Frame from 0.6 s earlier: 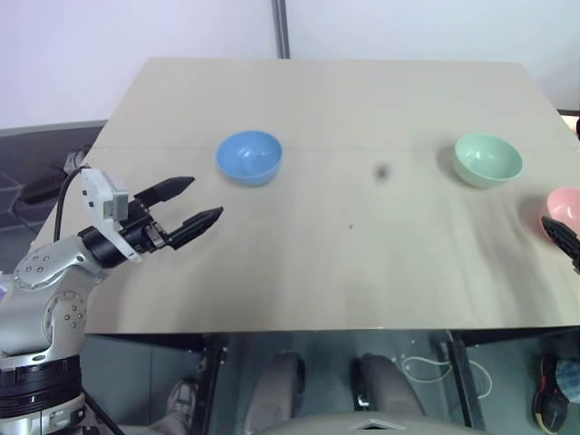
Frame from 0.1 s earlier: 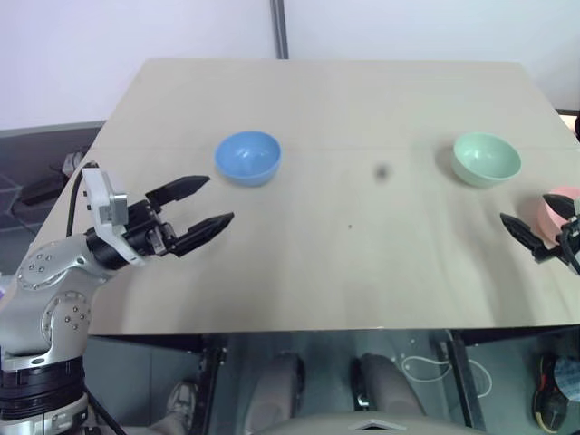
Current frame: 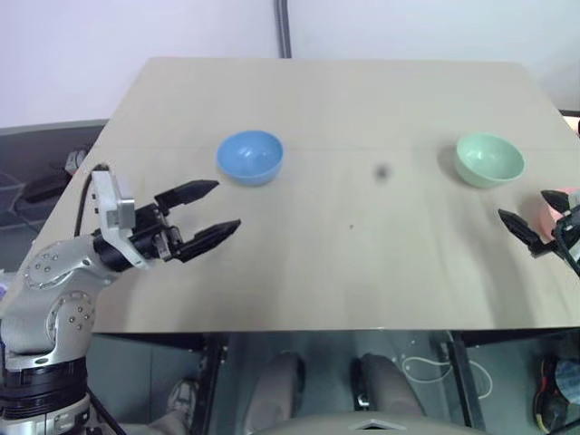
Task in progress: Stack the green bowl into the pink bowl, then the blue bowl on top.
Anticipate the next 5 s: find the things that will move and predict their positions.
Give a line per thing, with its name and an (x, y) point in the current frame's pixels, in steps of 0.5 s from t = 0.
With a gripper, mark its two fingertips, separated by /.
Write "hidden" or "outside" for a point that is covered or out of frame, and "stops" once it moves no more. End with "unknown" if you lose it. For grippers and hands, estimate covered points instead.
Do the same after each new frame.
pink bowl: (572, 215) (574, 213) (575, 210) (469, 197) (368, 200) (362, 195) stops
green bowl: (487, 160) (487, 160) (487, 160) (487, 160) (487, 160) (487, 160) (487, 160) (486, 157) (466, 159) (417, 172) (376, 183)
left gripper: (219, 183)/(241, 221) (248, 184)/(263, 232) (276, 186)/(285, 242) (250, 189)/(267, 235) (217, 199)/(246, 231) (218, 179)/(252, 210) (229, 166)/(260, 200) (244, 172)/(264, 215) (244, 186)/(266, 229) (242, 187)/(266, 228) (236, 183)/(263, 220)
right gripper: (498, 210)/(541, 191) (517, 215)/(545, 199) (535, 219)/(549, 207) (431, 222)/(449, 210) (337, 233)/(352, 212) (343, 204)/(368, 170) (391, 177)/(419, 153) (447, 173)/(465, 164) (429, 179)/(443, 166) (381, 202)/(397, 179) (340, 216)/(359, 183)

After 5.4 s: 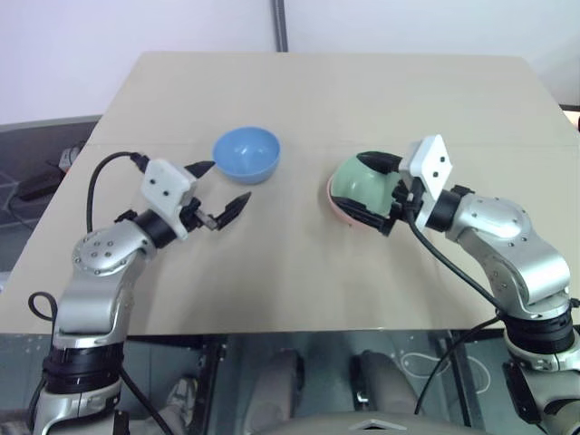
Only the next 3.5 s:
blue bowl: (247, 158) (247, 158) (279, 142) (367, 151) (367, 154) (364, 164) (362, 174) (360, 180)
left gripper: (216, 162)/(251, 192) (242, 166)/(255, 194) (286, 161)/(290, 176) (366, 183)/(370, 194) (360, 181)/(364, 194) (337, 178)/(343, 198) (313, 174)/(321, 202) (285, 173)/(297, 202)
right gripper: (331, 198)/(356, 155) (357, 205)/(387, 164) (371, 211)/(404, 173) (419, 246)/(459, 215) (442, 254)/(487, 224) (443, 254)/(486, 222) (445, 254)/(484, 220) (449, 257)/(484, 223)

